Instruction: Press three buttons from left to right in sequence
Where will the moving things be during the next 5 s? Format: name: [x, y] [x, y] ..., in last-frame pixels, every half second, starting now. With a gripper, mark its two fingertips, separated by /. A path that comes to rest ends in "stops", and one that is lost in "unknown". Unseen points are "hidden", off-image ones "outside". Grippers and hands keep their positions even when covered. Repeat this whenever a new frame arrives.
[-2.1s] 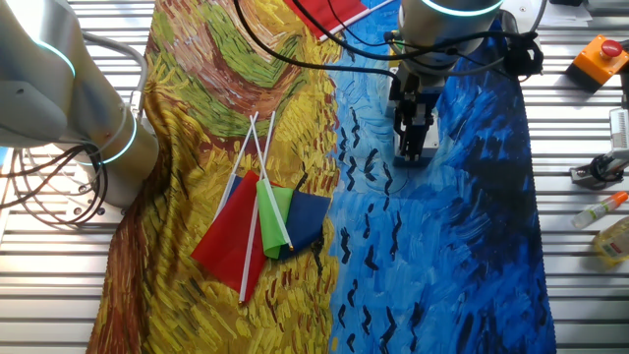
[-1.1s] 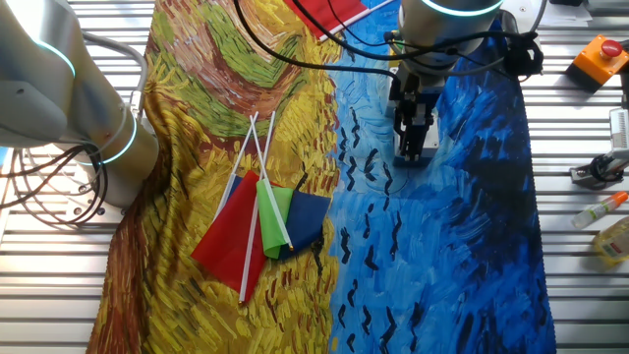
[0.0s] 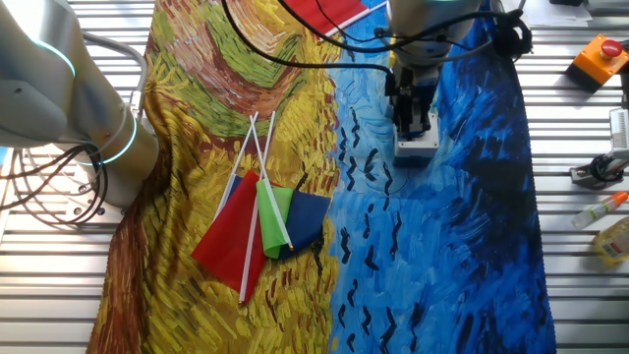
gripper: [400, 128]/[402, 137] [400, 132]/[400, 132] [401, 132]/[401, 132] [416, 125]/[416, 125] [425, 121]/[425, 121] [429, 114]/[430, 125] [443, 96]/[447, 126] [444, 97]/[447, 125] [440, 104]/[441, 123] [438, 105]/[440, 124] [435, 116]/[435, 116]

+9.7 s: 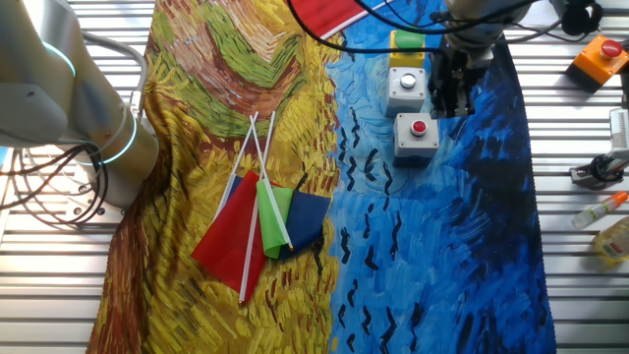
gripper: [434, 117]/[434, 117] [436, 113]/[436, 113] [434, 103]/[436, 110] [429, 89]/[434, 107] [425, 90]/[430, 108] [424, 90]/[428, 109] [424, 90]/[428, 108] [425, 95]/[427, 104] stops

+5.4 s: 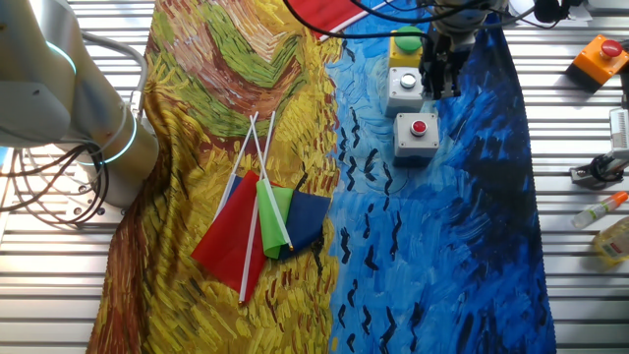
gripper: [425, 97]/[426, 102] [426, 97]/[427, 102] [426, 97]/[427, 102] [425, 100]/[425, 100] [425, 97]/[427, 105] [419, 93]/[423, 111] [420, 93]/[422, 112] [421, 93]/[423, 112] [415, 96]/[416, 114] [417, 97]/[417, 116] [422, 99]/[423, 117]

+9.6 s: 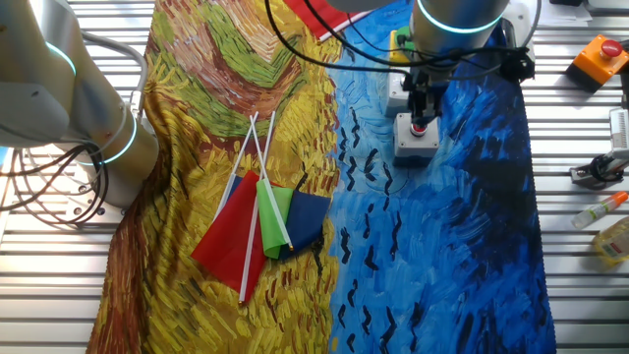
gripper: [414, 102]/[415, 121] [414, 99]/[415, 118] [415, 90]/[415, 108] [414, 83]/[414, 102] stops

